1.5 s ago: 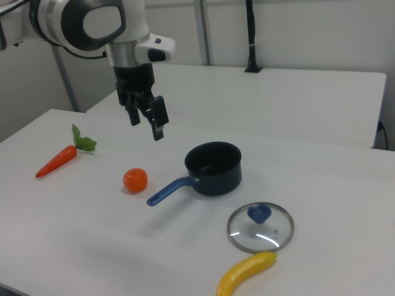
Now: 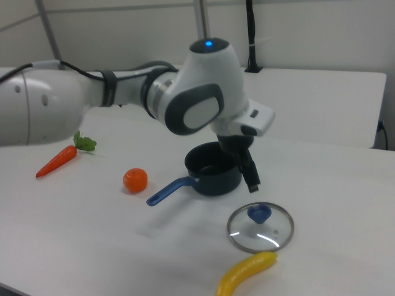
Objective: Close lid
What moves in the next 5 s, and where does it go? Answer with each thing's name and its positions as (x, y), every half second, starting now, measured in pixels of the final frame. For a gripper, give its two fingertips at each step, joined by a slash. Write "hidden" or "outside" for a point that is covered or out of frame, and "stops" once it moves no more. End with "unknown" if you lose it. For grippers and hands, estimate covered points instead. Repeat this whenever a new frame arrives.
glass lid with blue knob: (260, 227) (260, 225) (260, 224) (260, 222) (260, 222) (261, 219) (261, 206) (261, 194) (249, 181) (231, 169) (212, 157)
gripper: (253, 190)/(242, 166) (270, 218)/(259, 194) (270, 228)/(258, 205) (270, 222)/(258, 200) (264, 219)/(252, 197) (263, 219)/(252, 200) (263, 217)/(255, 203) (268, 195)/(259, 181) (238, 167)/(230, 155) (207, 151)/(200, 140) (211, 153)/(204, 143)

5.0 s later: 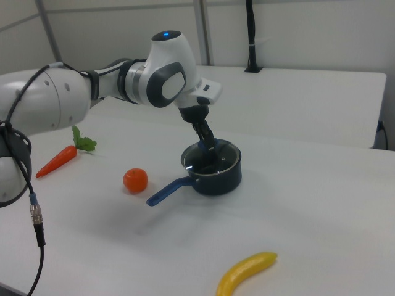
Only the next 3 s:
gripper: (211, 153)/(205, 143) (215, 153)/(208, 143) (215, 153)/(208, 143) (214, 152)/(207, 142) (215, 154)/(207, 143) (213, 149)/(203, 133) (179, 127)/(163, 114)

